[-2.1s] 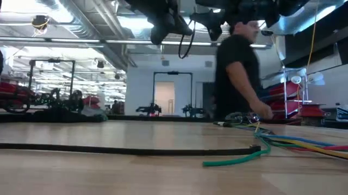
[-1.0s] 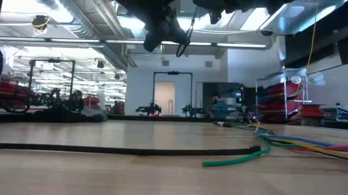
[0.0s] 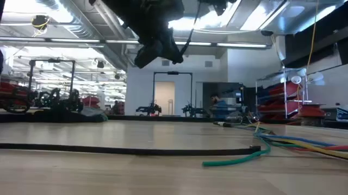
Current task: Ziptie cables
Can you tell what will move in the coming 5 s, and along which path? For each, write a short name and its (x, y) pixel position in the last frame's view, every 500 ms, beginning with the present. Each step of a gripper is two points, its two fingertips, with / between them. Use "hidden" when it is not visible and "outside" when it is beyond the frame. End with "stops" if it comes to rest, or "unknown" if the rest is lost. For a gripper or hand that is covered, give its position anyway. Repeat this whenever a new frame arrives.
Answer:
right gripper: (196, 1)/(199, 0) (210, 39)/(215, 39) (224, 77)/(230, 79) (227, 108)/(235, 110) (221, 123)/(230, 125) (218, 126)/(226, 127) (219, 126)/(224, 127) stops

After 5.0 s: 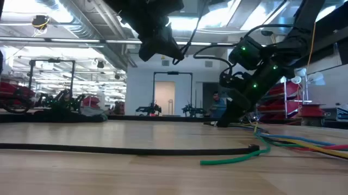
looped black zip tie: (189, 40) (191, 42) (194, 45) (196, 44) (203, 43) (207, 43) (206, 45) (200, 54) (190, 109) (188, 124) (189, 125)
bundle of multicoloured cables: (277, 141) (272, 135) (268, 130) (265, 125) (262, 124) (261, 127) (260, 130) (261, 134) (262, 137) stops
left gripper: (181, 61)/(183, 58) (185, 61)/(187, 59) (189, 62)/(191, 59) (193, 60)/(195, 58) (197, 62)/(199, 60) (201, 65)/(203, 63) (203, 68)/(205, 65) (194, 75)/(197, 72) (176, 77)/(180, 74) (91, 73)/(94, 72) outside
right gripper: (216, 126)/(221, 127) (213, 105)/(217, 106) (209, 84)/(213, 86) (205, 63)/(208, 66) (200, 57)/(202, 60) (198, 60)/(201, 64) (203, 64)/(207, 67) (220, 65)/(223, 68) (219, 85)/(225, 88) (220, 90)/(226, 93) (221, 91)/(227, 94)

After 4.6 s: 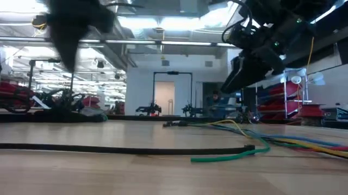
looped black zip tie: (189, 125) (189, 125) (189, 125) (189, 125) (189, 125) (190, 110) (190, 74) (191, 42) (189, 39) (184, 52) (187, 63)
white slotted plastic tray: hidden hidden hidden (30, 114) (65, 115) (75, 115) stops
left gripper: (70, 73)/(73, 72) outside outside outside (79, 119)/(83, 117) (112, 111)/(115, 109) (131, 98)/(134, 96) (140, 100)/(143, 98) (139, 101)/(142, 98) (144, 95)/(147, 93) (159, 79)/(163, 76)
right gripper: (220, 90)/(226, 93) (221, 91)/(227, 94) (221, 92)/(228, 95) (221, 93)/(228, 96) (221, 106)/(226, 108) (220, 110)/(223, 111) (214, 77)/(217, 79) (203, 51)/(205, 53) (201, 50)/(202, 53) (205, 64)/(206, 66) (209, 72)/(210, 75)

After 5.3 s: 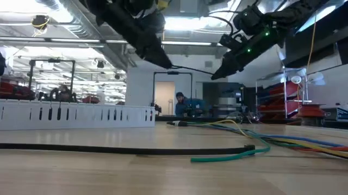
looped black zip tie: (189, 69) (179, 75) (175, 69) (173, 70) (175, 68) (180, 61) (181, 53) (183, 45) (185, 42) (185, 46) (189, 61)
left gripper: (168, 69)/(172, 66) (175, 63)/(178, 61) (175, 75)/(179, 73) (175, 75)/(179, 73) (178, 72)/(180, 70) (182, 65)/(184, 62) (185, 56)/(187, 53) (188, 47)/(190, 44) (188, 46)/(190, 43) (186, 54)/(189, 51) (177, 70)/(180, 66)
right gripper: (211, 77)/(213, 80) (205, 83)/(207, 85) (200, 77)/(202, 80) (205, 74)/(207, 77) (216, 69)/(218, 72) (223, 58)/(224, 63) (211, 46)/(212, 52) (200, 33)/(199, 40) (196, 31)/(196, 36) (193, 37)/(194, 40) (192, 50)/(194, 53)

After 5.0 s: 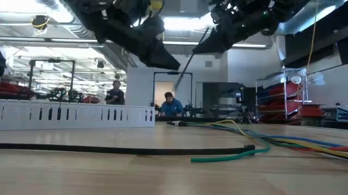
looped black zip tie: (189, 61) (198, 65) (194, 70) (191, 68) (188, 65) (184, 62) (180, 58) (169, 56) (163, 54) stops
left gripper: (177, 70)/(180, 66) (165, 63)/(169, 60) (161, 72)/(164, 68) (164, 68)/(166, 65) (170, 64)/(173, 61) (178, 60)/(181, 57) (186, 56)/(188, 53) (177, 54)/(179, 51) (171, 53)/(173, 51) (171, 53)/(173, 50) (172, 50)/(175, 47)
right gripper: (192, 50)/(194, 53) (200, 54)/(202, 57) (196, 60)/(197, 62) (194, 58)/(196, 60) (191, 54)/(193, 57) (188, 51)/(190, 54) (184, 47)/(186, 50) (192, 71)/(197, 75) (189, 101)/(196, 104) (185, 120)/(191, 122) (201, 110)/(206, 113)

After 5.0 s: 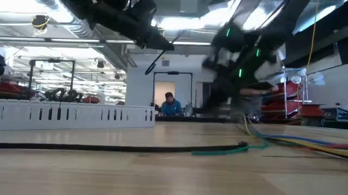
looped black zip tie: (163, 53) (184, 41) (194, 41) (199, 41) (203, 41) (199, 50) (187, 64) (178, 68) (176, 70) stops
bundle of multicoloured cables: (266, 135) (254, 118) (250, 115) (251, 118) (257, 126) (264, 135) stops
straight black zip tie: (124, 148) (114, 144) stops
left gripper: (172, 50)/(175, 47) (190, 38)/(192, 35) (202, 33)/(203, 31) (206, 36)/(207, 34) (208, 39)/(210, 37) (204, 50)/(206, 47) (194, 63)/(195, 60) (185, 68)/(187, 66) (183, 70)/(185, 67) stops
right gripper: (201, 110)/(206, 113) (197, 65)/(200, 68) (191, 55)/(194, 59) (192, 61)/(196, 66) (193, 65)/(197, 71) (196, 74)/(199, 79) (193, 101)/(199, 103) (185, 123)/(194, 124) (202, 124)/(207, 125) (203, 115)/(211, 117) (203, 122)/(209, 123)

